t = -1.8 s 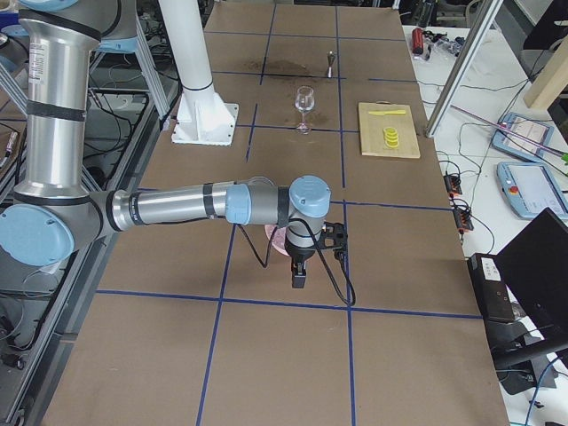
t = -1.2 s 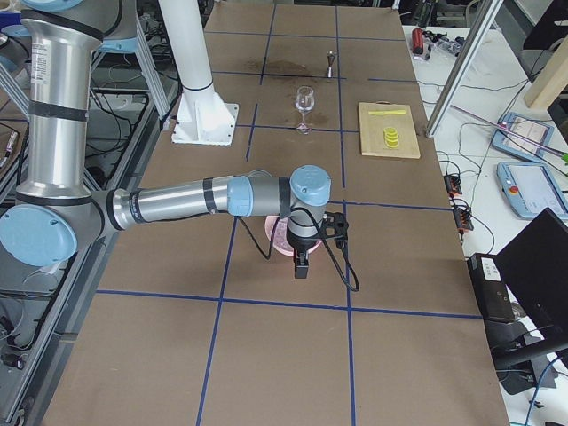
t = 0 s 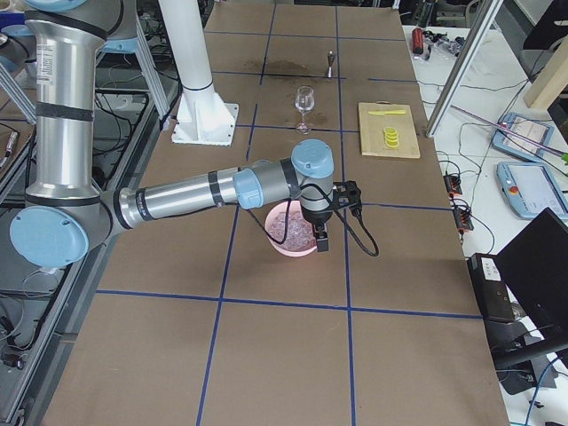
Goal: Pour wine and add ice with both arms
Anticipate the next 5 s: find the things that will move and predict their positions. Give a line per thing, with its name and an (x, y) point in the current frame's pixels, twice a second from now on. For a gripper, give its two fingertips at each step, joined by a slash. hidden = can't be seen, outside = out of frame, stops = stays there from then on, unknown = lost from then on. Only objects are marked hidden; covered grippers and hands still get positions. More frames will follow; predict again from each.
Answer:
robot's left gripper: outside outside (342, 23)/(336, 29) (339, 31)/(337, 38) (340, 33)/(340, 41) (336, 41)/(335, 50) (332, 48)/(331, 57) (329, 53)/(329, 63) (329, 60)/(328, 70) (329, 63)/(329, 72) (330, 66)/(330, 71)
robot's right gripper: (316, 220)/(322, 248) (324, 211)/(330, 239) stops

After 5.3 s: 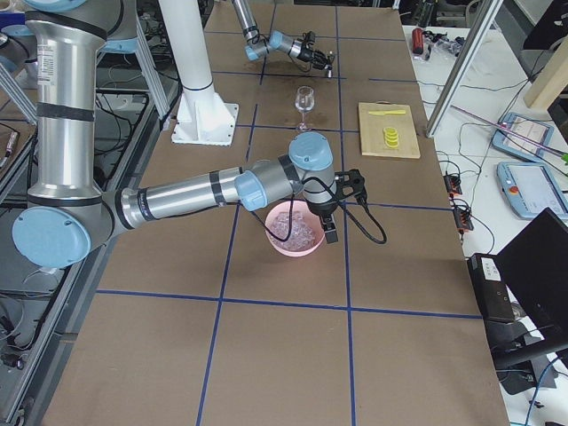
steel jigger: (330, 64) (331, 63) (331, 63) (331, 58) (330, 51) (325, 50) (320, 51) (313, 61) (306, 70) stops
robot's left gripper: (330, 66)/(330, 70) (330, 67)/(330, 69) (330, 66)/(330, 68) (331, 61)/(331, 63) (332, 55)/(331, 56) (328, 52)/(327, 54) (322, 54)/(320, 56) (312, 64)/(308, 65) (308, 75)/(304, 77) (311, 79)/(307, 81) (313, 77)/(308, 79)

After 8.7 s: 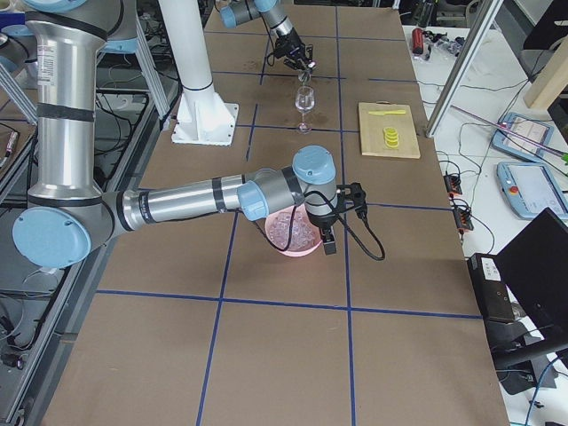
steel jigger: (307, 72) (307, 72) (307, 72) (307, 70) (307, 63) (307, 55) (311, 48) (314, 40) stops
robot's left gripper: (310, 75)/(306, 77) (310, 74)/(306, 76) (311, 73)/(307, 75) (312, 72)/(308, 74) (312, 65)/(308, 68) (311, 62)/(307, 65) (312, 54)/(309, 57) (314, 44)/(311, 46) (320, 34)/(319, 36) (318, 38)/(317, 40) (312, 48)/(311, 50)

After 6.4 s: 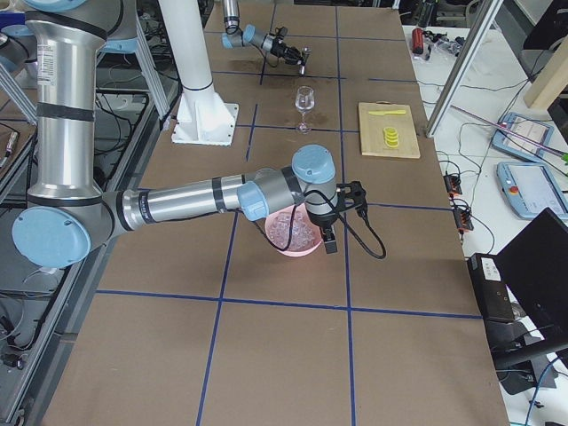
robot's left gripper: (305, 64)/(304, 66) (304, 66)/(303, 68) (303, 66)/(303, 68) (303, 66)/(303, 68) (303, 66)/(302, 68) (304, 64)/(302, 69) (304, 58)/(300, 67) (306, 46)/(301, 55) (312, 35)/(307, 44) (337, 26)/(330, 39) (351, 9)/(344, 23)

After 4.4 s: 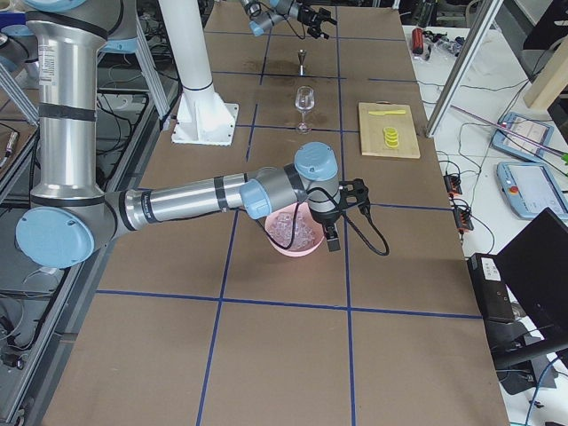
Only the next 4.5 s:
robot's left gripper: (334, 27)/(327, 40) (349, 12)/(342, 26) outside outside outside stops
robot's right gripper: (327, 219)/(334, 247) (327, 220)/(333, 248) (326, 221)/(332, 248) (325, 220)/(331, 248) (324, 211)/(328, 238) (310, 197)/(313, 221) (295, 208)/(297, 231) (293, 223)/(294, 237) stops

